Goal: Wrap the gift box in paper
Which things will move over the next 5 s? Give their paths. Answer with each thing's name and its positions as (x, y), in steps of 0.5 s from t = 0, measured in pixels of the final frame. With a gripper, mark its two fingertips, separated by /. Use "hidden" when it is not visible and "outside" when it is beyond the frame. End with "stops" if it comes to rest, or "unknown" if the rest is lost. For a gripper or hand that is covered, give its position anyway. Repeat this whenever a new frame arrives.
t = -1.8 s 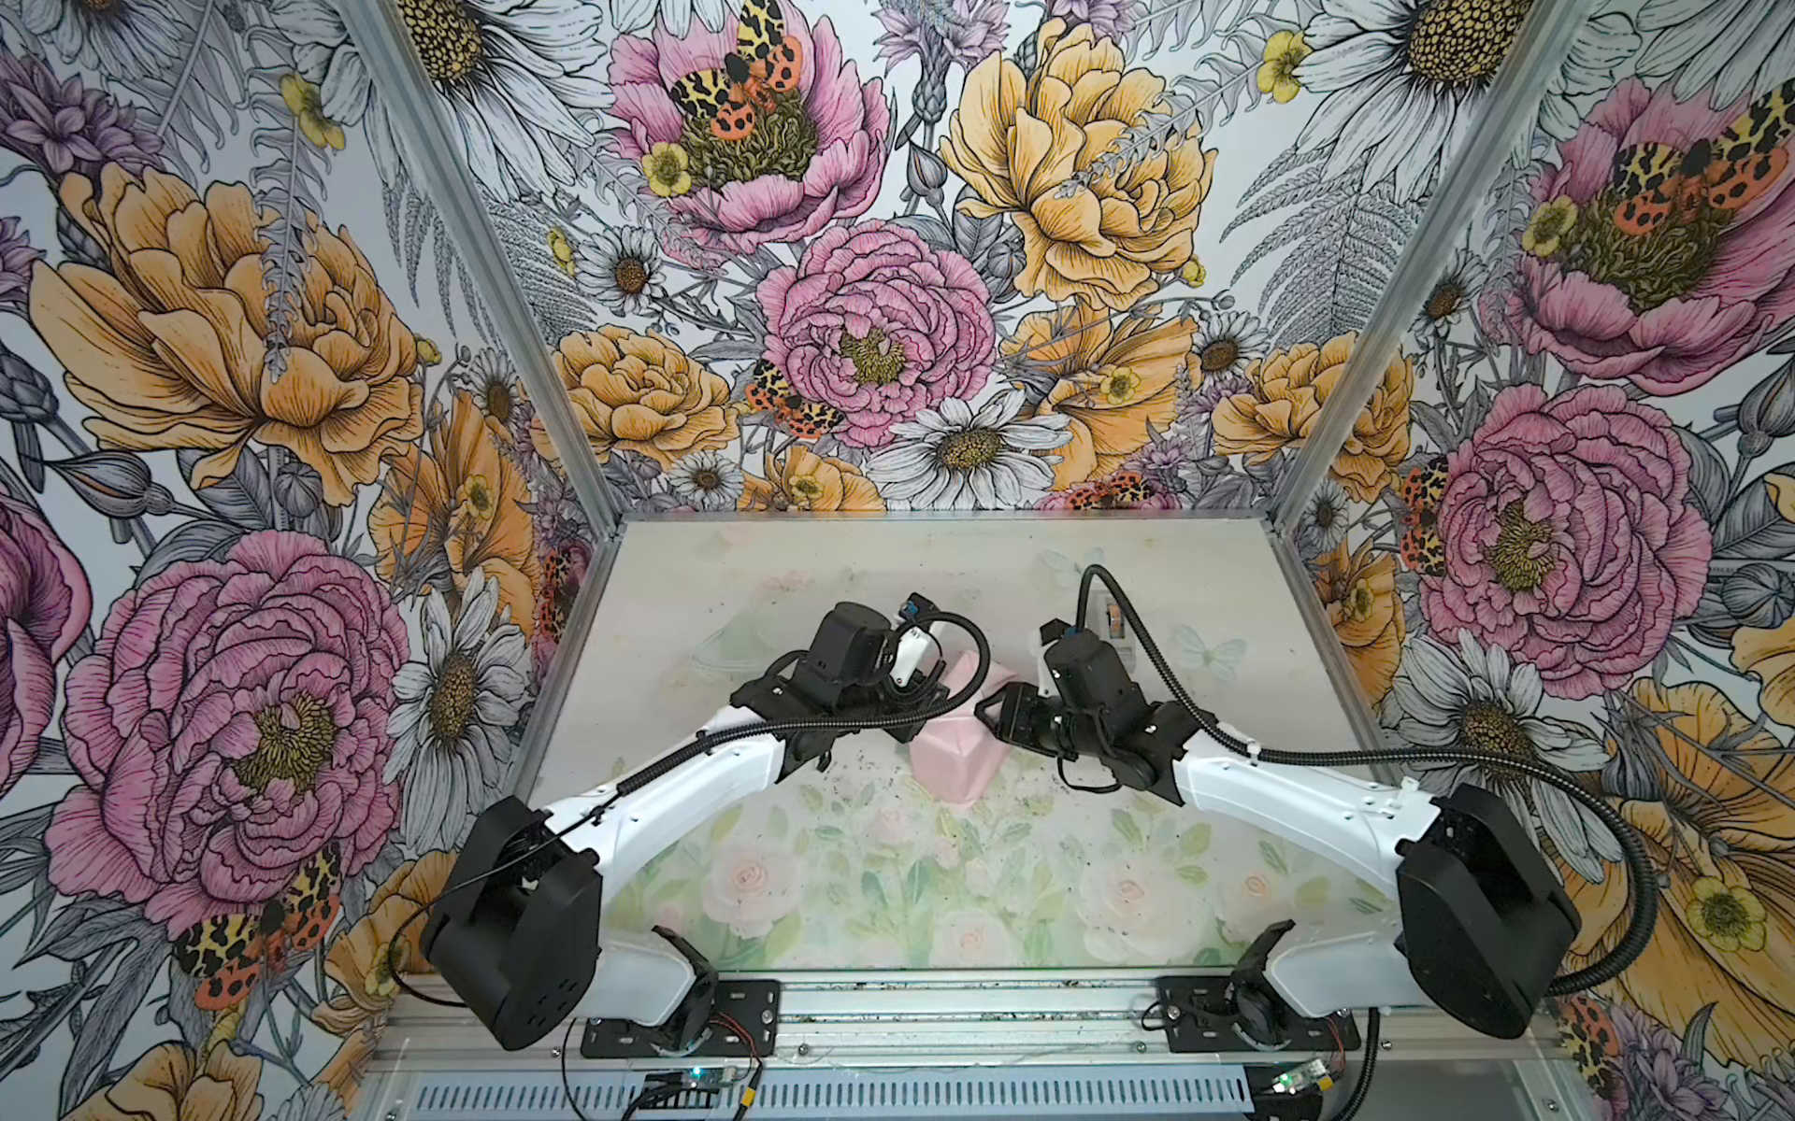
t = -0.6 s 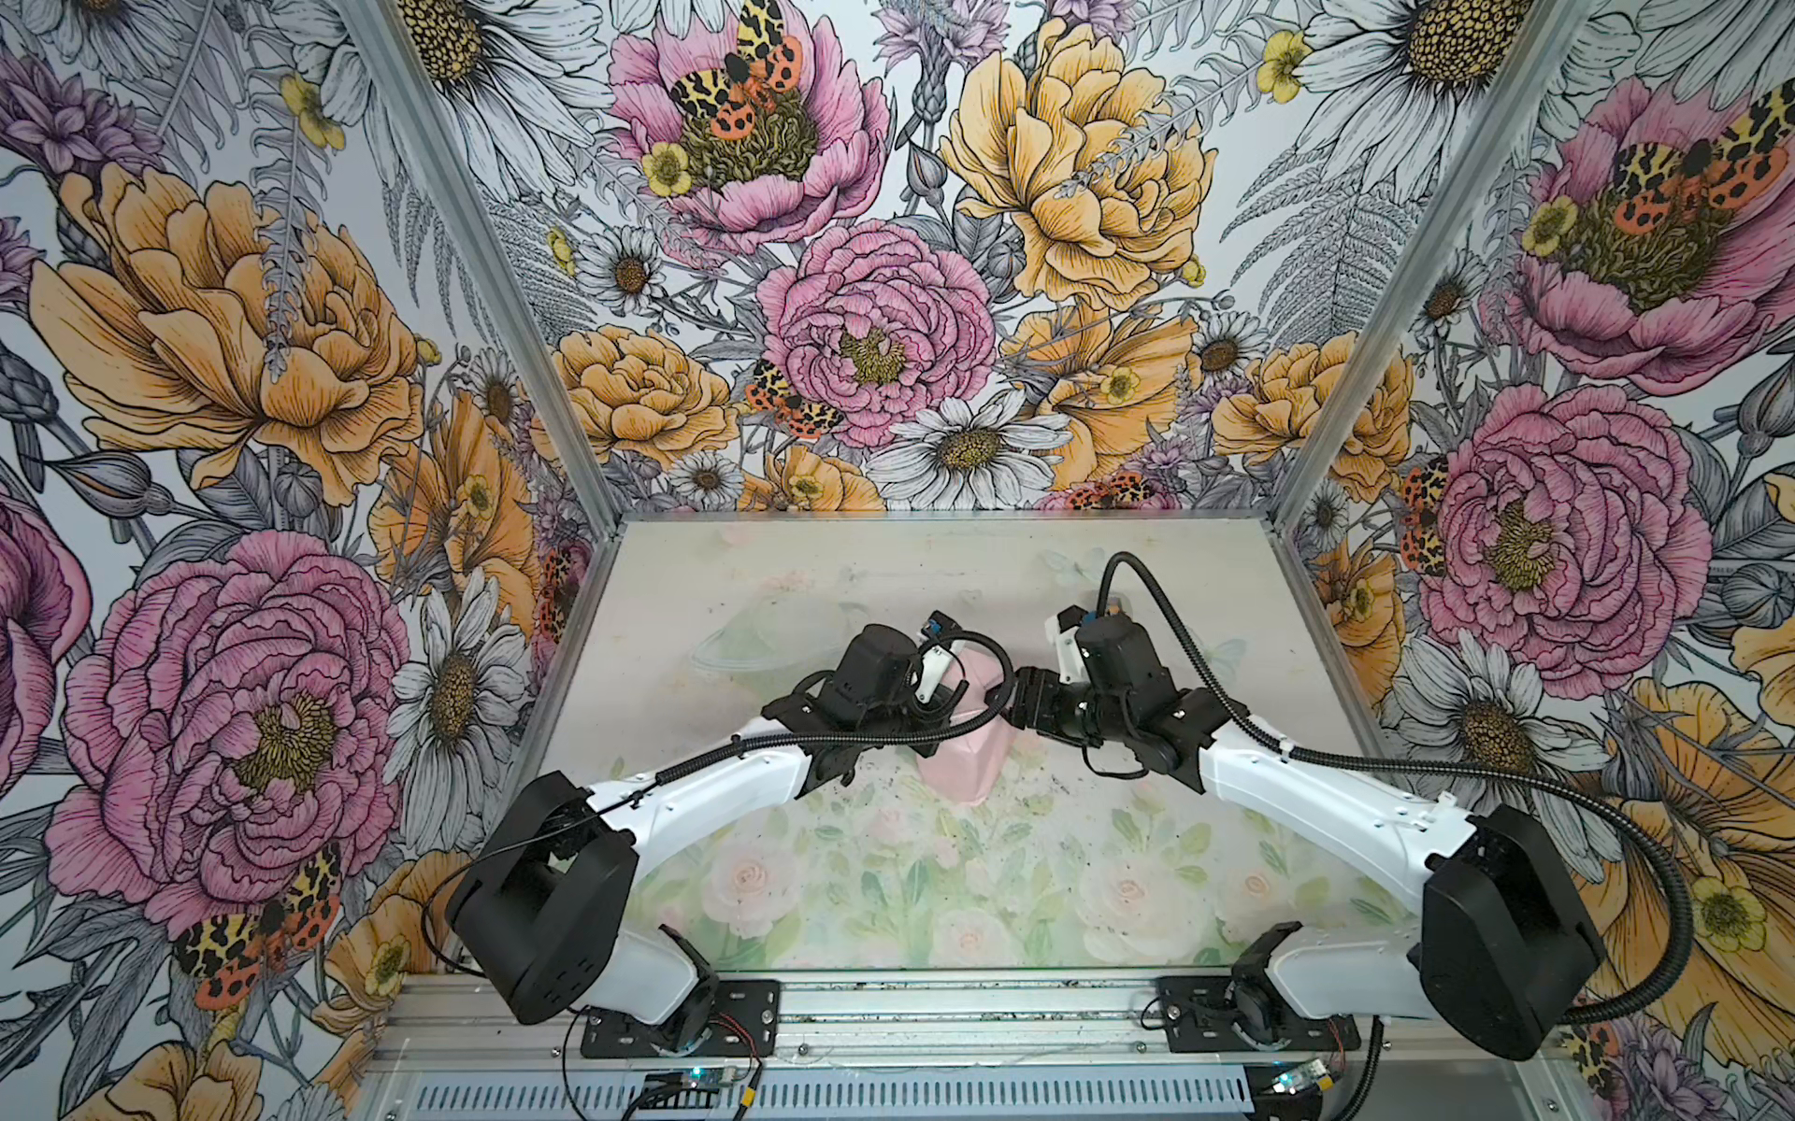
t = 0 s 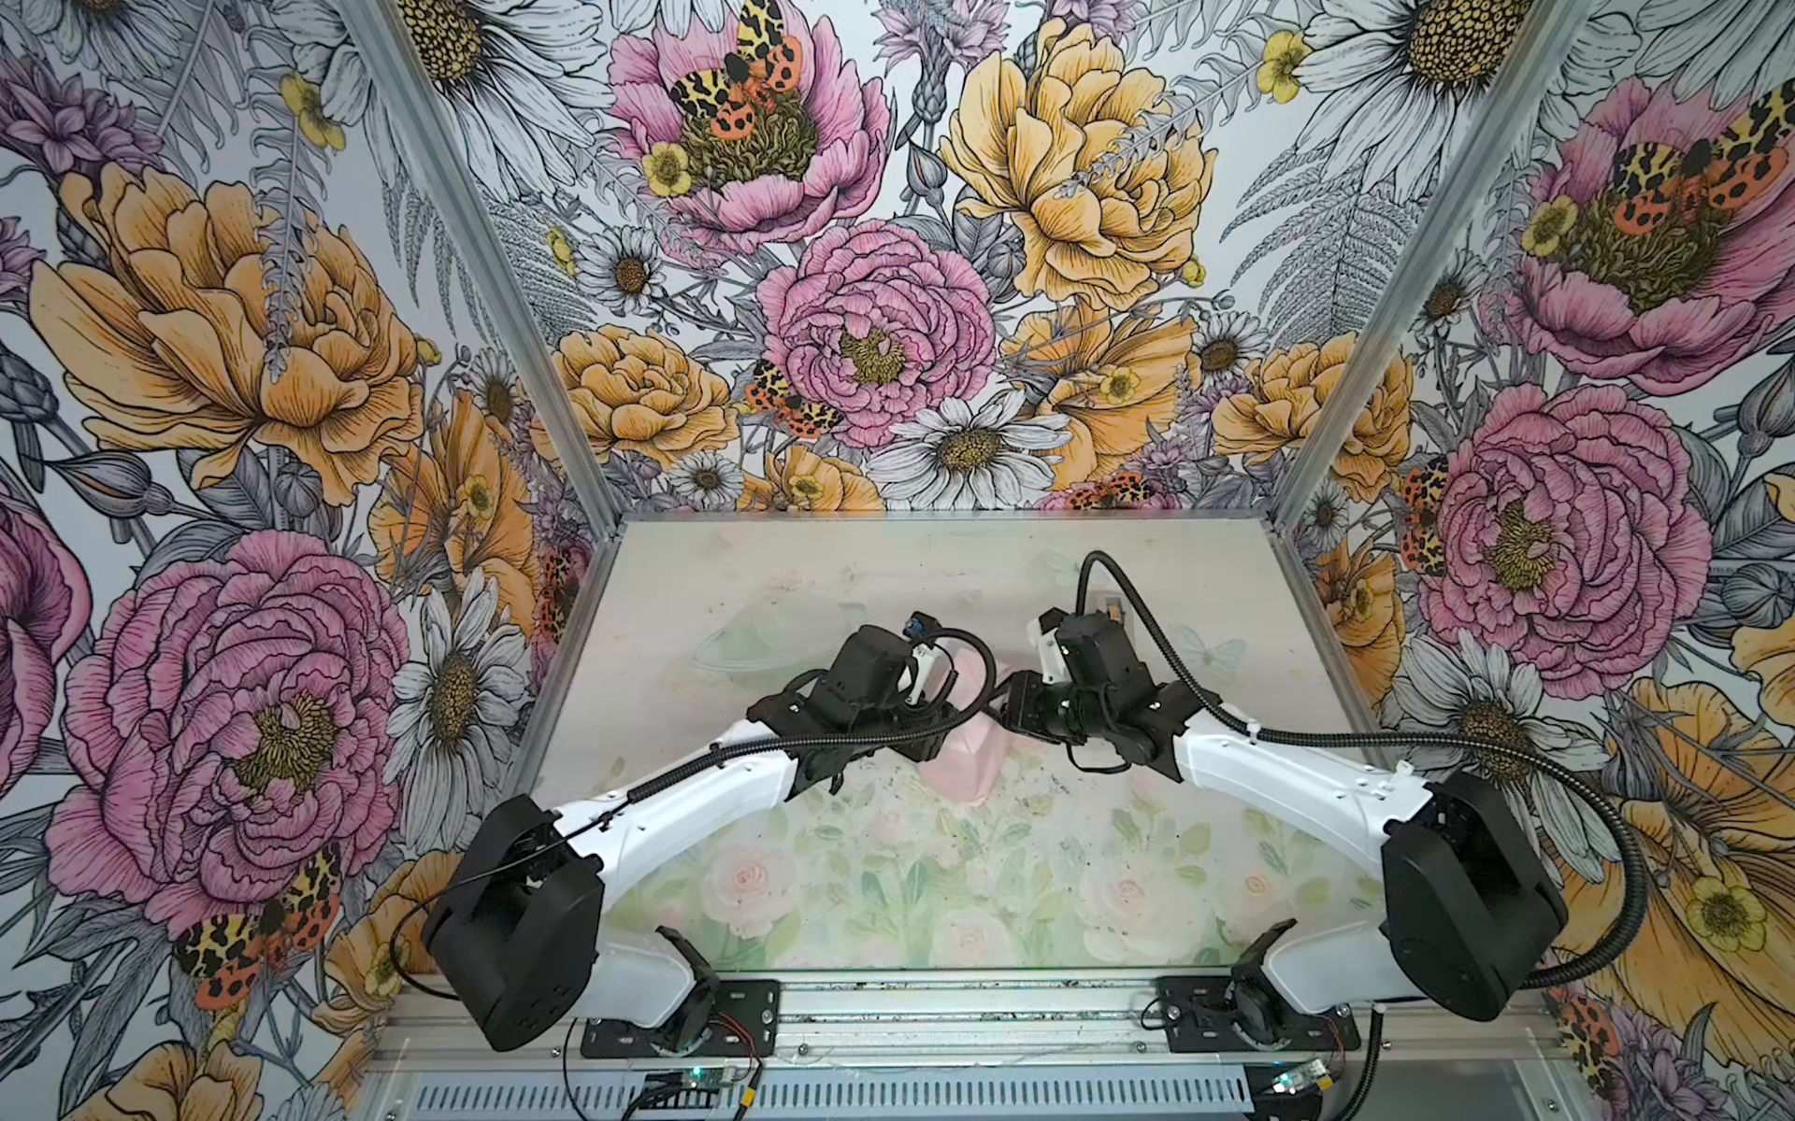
robot's right gripper: (984, 703)/(1003, 709) (980, 702)/(996, 706) (977, 700)/(992, 703) (1003, 696)/(1023, 699) (1104, 659)/(1118, 665) (1114, 631)/(1124, 635) (1115, 620)/(1124, 625) (1115, 630)/(1123, 634) stops

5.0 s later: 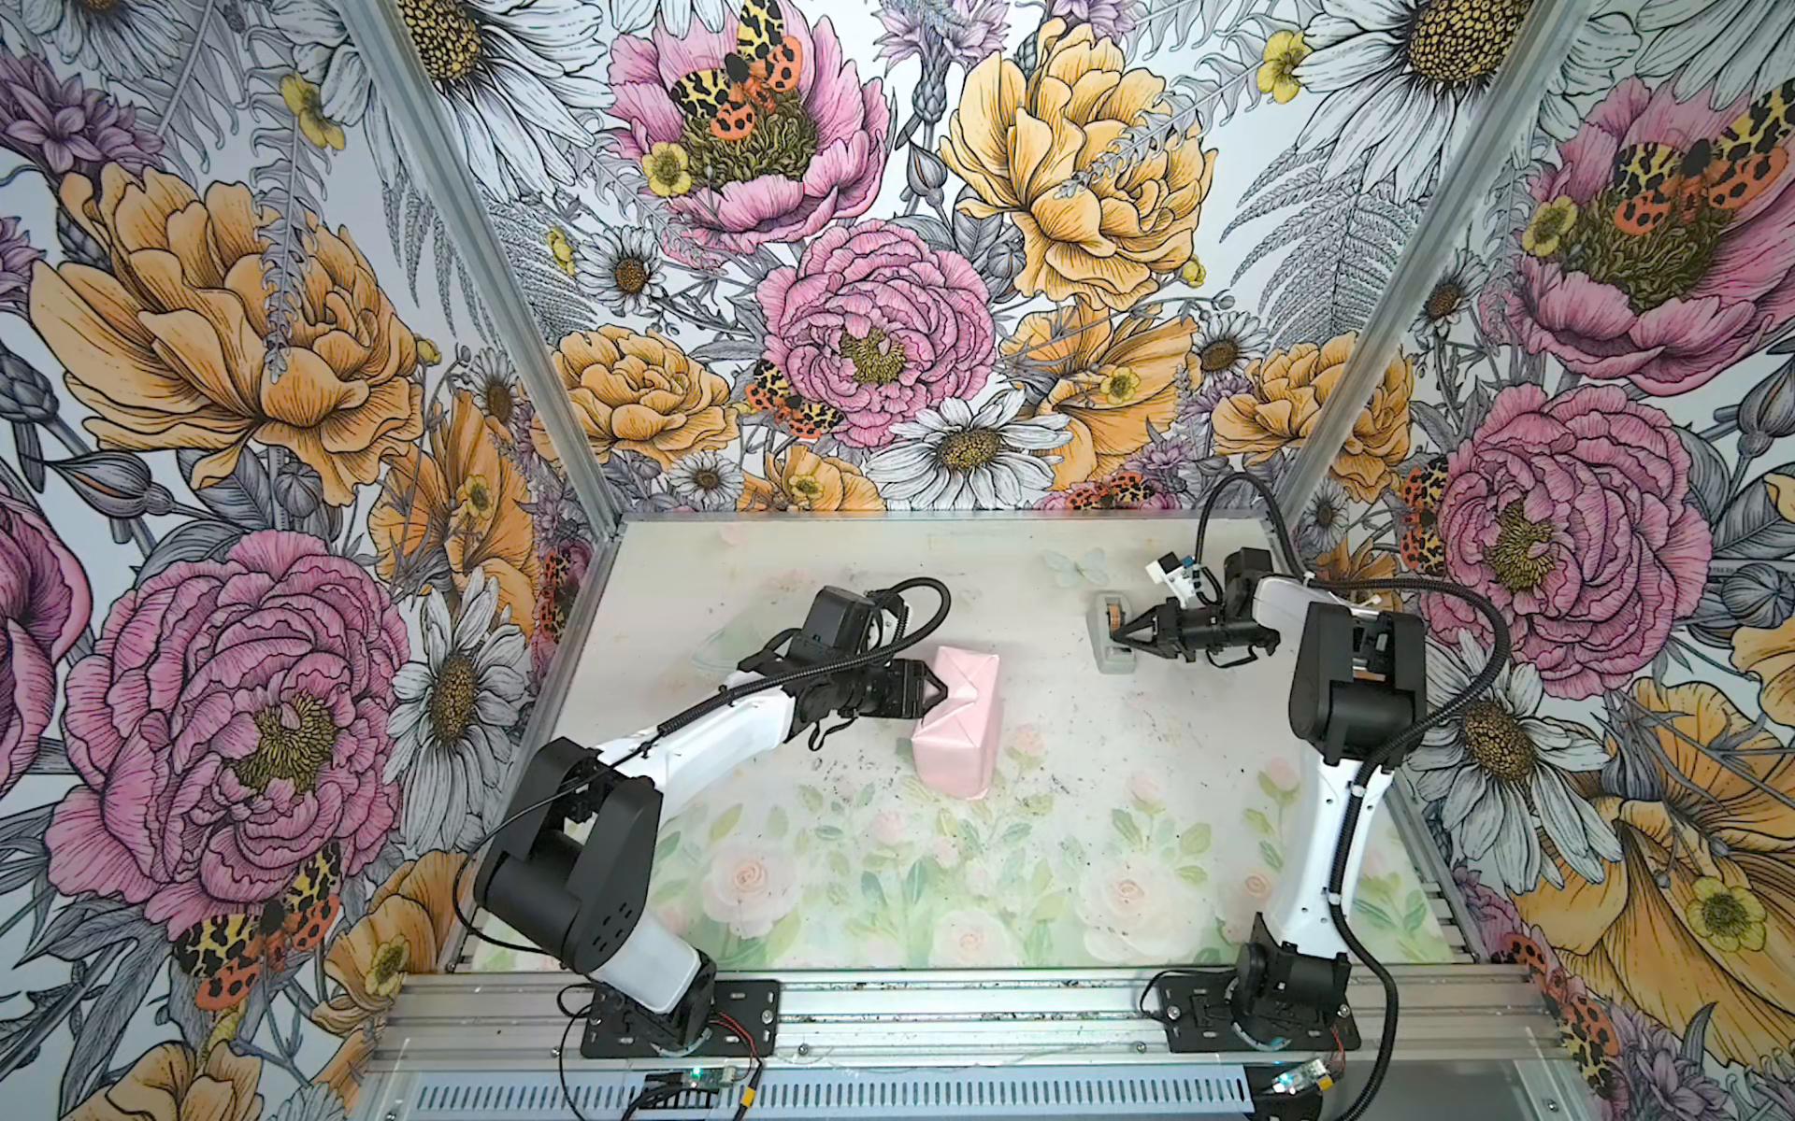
piece of clear tape: (1116, 642) (1116, 642) (1116, 645) (1119, 668) (1121, 674) (1125, 682) (1103, 679) (1063, 666) (1023, 653) (993, 676) (973, 695)
robot's right gripper: (1114, 637)/(1115, 638) (1116, 639)/(1116, 639) (1125, 641)/(1125, 641) (1124, 673)/(1125, 673) (1130, 675)/(1130, 676) (1135, 684)/(1135, 684) (1143, 670)/(1143, 670) (1099, 648)/(1099, 648) (1032, 644)/(1033, 644) (998, 677)/(998, 677) (979, 696)/(980, 695)

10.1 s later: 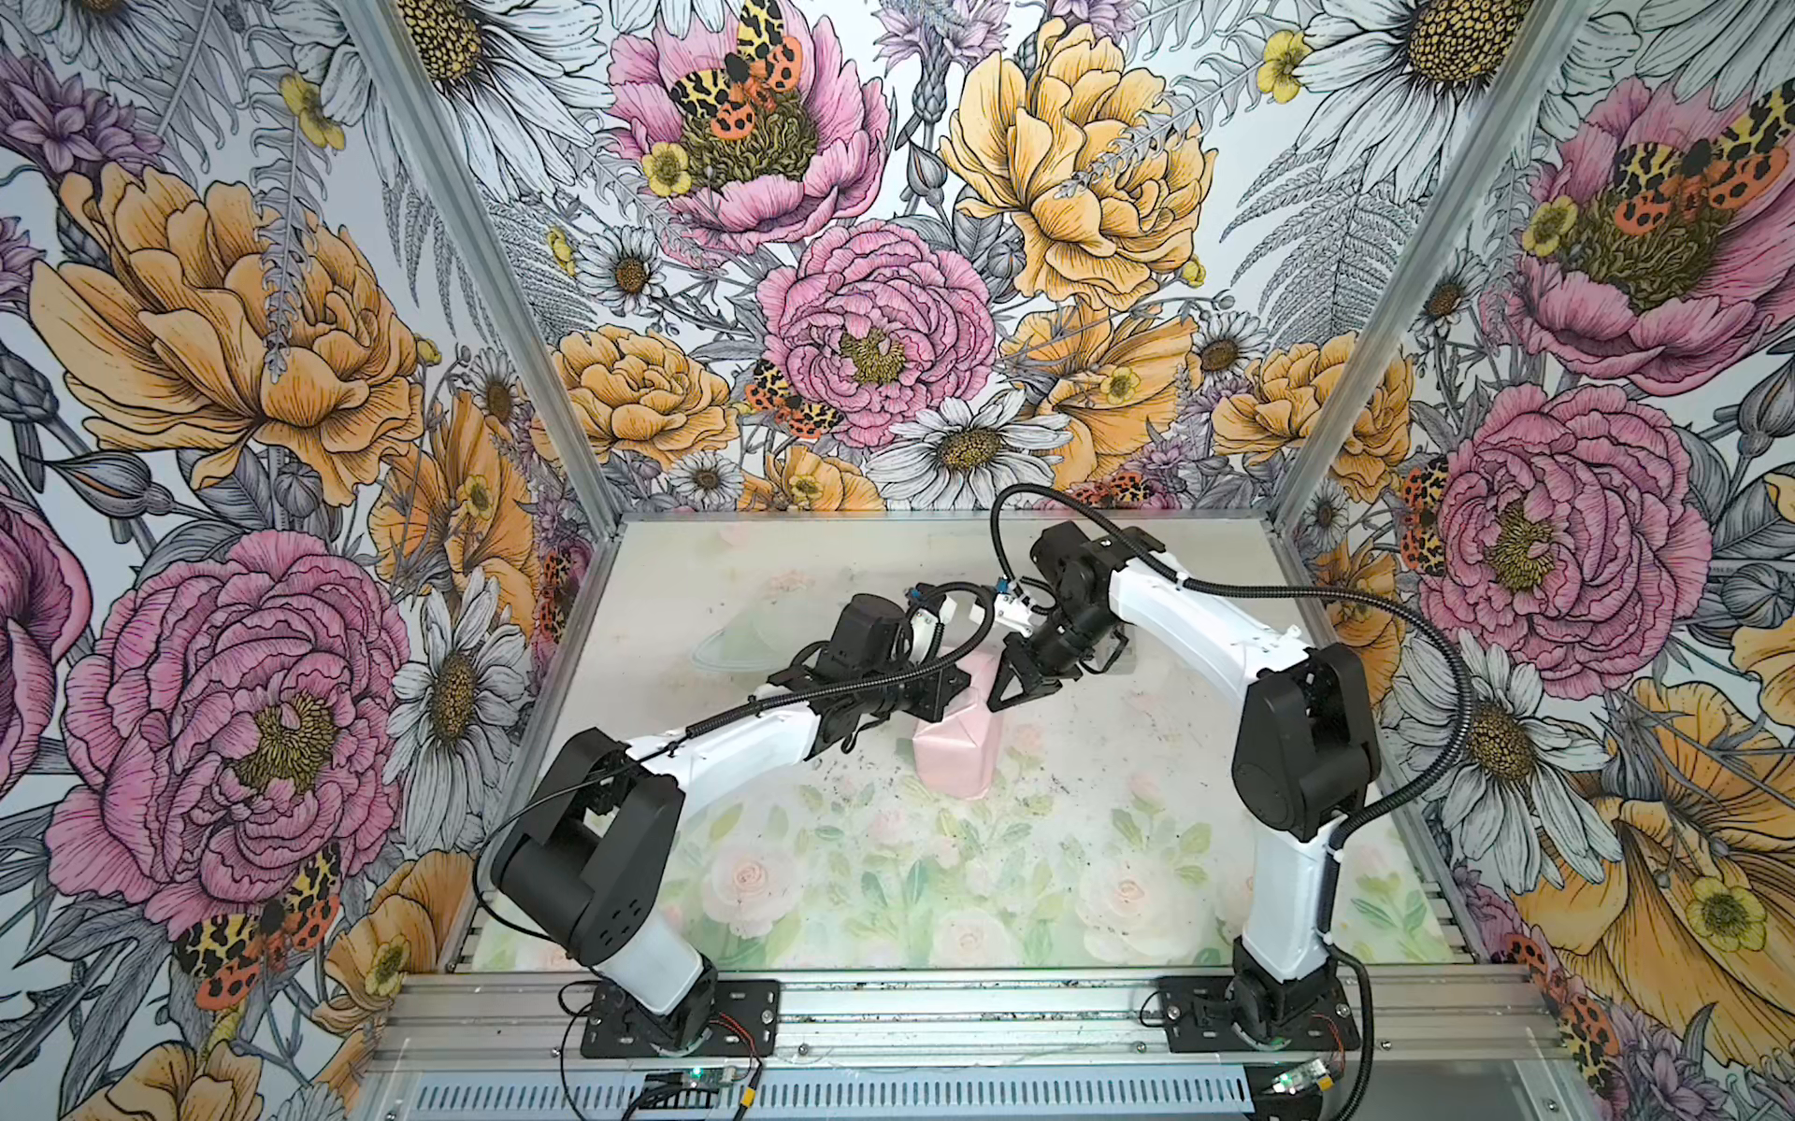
robot's left gripper: (966, 680)/(967, 681) (965, 680)/(966, 680) (965, 679)/(966, 680) (965, 679)/(965, 679) (964, 679)/(965, 679) (964, 680)/(965, 680) (962, 678)/(963, 679) (962, 679)/(963, 679) (959, 678)/(961, 679) (933, 662)/(960, 670) (917, 689)/(949, 696)
robot's right gripper: (993, 708)/(994, 708) (1003, 722)/(1003, 722) (1006, 724)/(1018, 722) (990, 695)/(1015, 692) (971, 703)/(997, 699) (979, 704)/(999, 701) (996, 701)/(1024, 698) (974, 700)/(1000, 697) (986, 700)/(1006, 699) (1003, 697)/(1028, 695) (1009, 715)/(1033, 714)

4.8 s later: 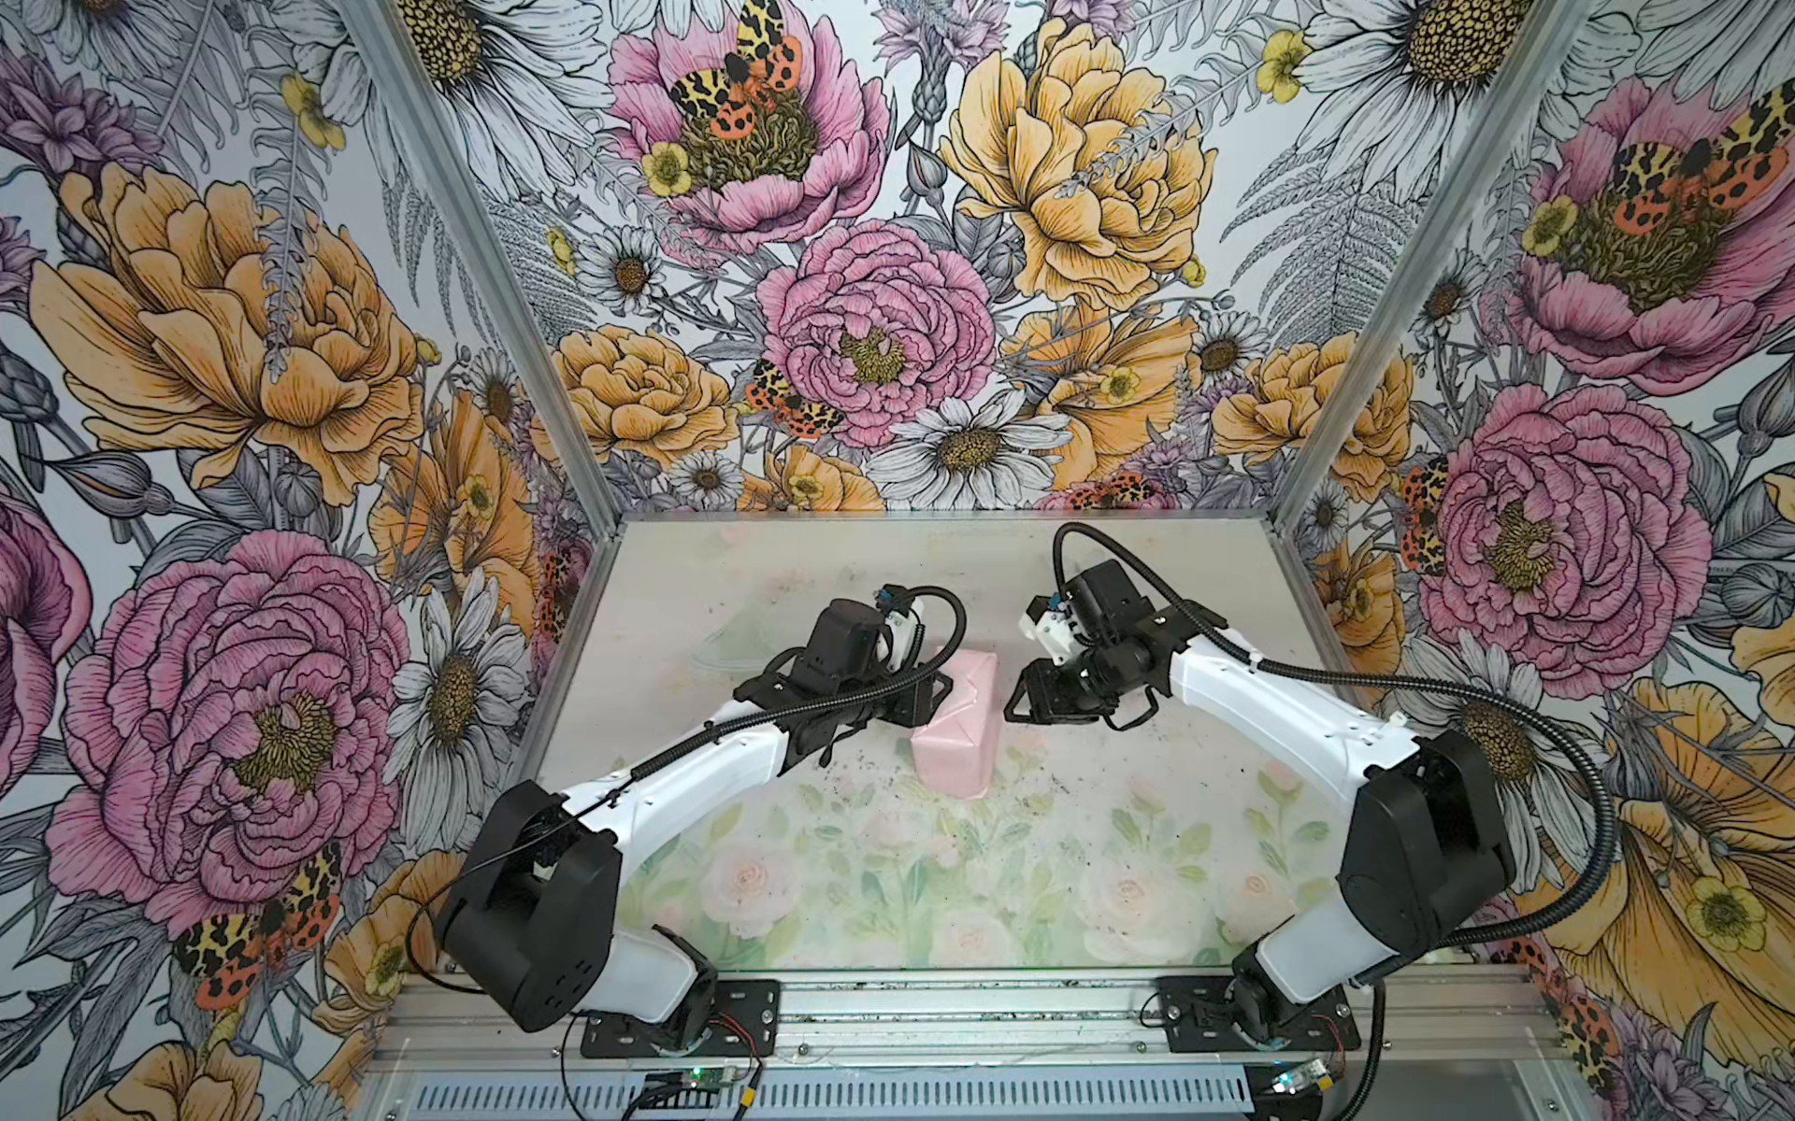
pink paper-wrapped gift box: (956, 723) (956, 723) (948, 716) (924, 711) (903, 709) (910, 710) (928, 712) (961, 716) (989, 726) stops
piece of clear tape: (965, 701) (962, 701) (946, 695) (937, 692) hidden hidden hidden hidden hidden (931, 726) (931, 726)
robot's left gripper: (918, 678)/(950, 686) (914, 685)/(945, 691) (914, 683)/(945, 689) (842, 679)/(874, 677) (792, 653)/(834, 643) (863, 701)/(889, 695) (873, 708)/(889, 705) (921, 719)/(935, 717) (869, 676)/(917, 674) (689, 683)/(763, 671) (682, 671)/(755, 667)
robot's right gripper: (1007, 715)/(1032, 714) (1009, 708)/(1033, 708) (1010, 704)/(1034, 704) (1011, 701)/(1035, 701) (1008, 701)/(1032, 701) (960, 723)/(986, 729) (951, 724)/(968, 729) (1005, 717)/(1018, 721) (1046, 677)/(1103, 690) (1168, 667)/(1240, 685) (1209, 664)/(1283, 686)

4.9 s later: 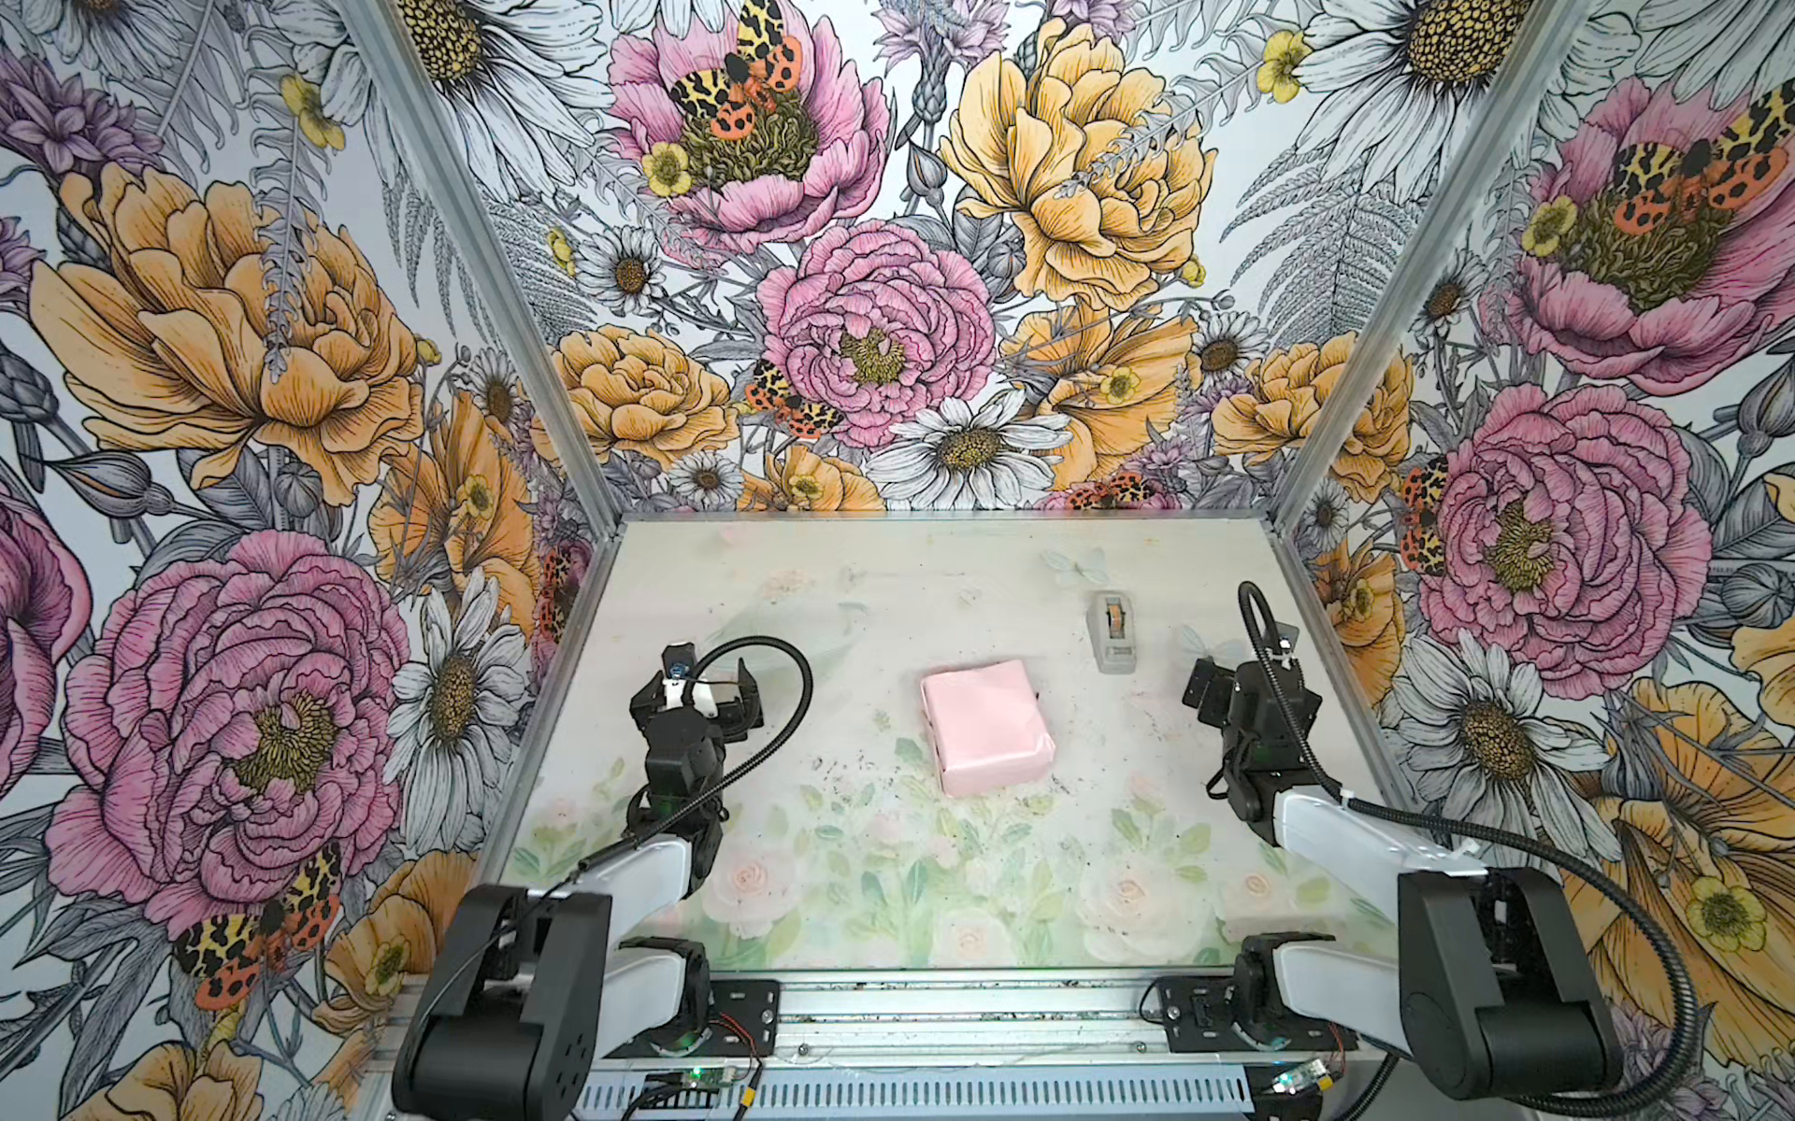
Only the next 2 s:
robot's right gripper: (1211, 662)/(1286, 685) (1186, 652)/(1259, 665) stops

